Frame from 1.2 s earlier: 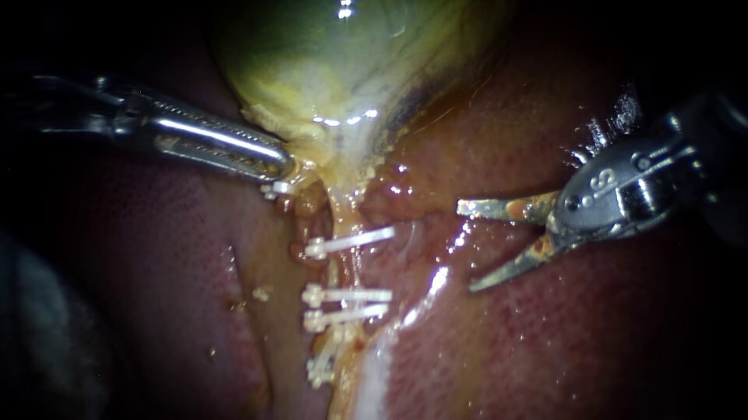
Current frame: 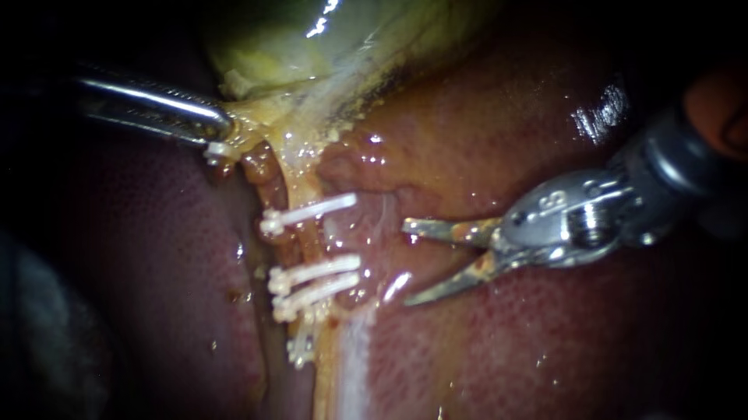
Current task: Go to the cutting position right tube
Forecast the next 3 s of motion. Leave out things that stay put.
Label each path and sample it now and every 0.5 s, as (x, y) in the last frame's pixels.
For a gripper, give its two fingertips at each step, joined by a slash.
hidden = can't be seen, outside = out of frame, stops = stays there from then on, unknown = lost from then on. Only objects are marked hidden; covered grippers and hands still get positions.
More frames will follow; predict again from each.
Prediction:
pale tissue tube with white clips: (313, 254) (313, 254) (313, 254) (313, 256) (308, 260) (300, 263) (294, 266)
right gripper: (403, 225)/(406, 303) (359, 226)/(355, 297) (329, 227)/(309, 294) (300, 237)/(281, 298) (267, 246)/(259, 306) (235, 252)/(235, 313) (209, 257)/(216, 320)

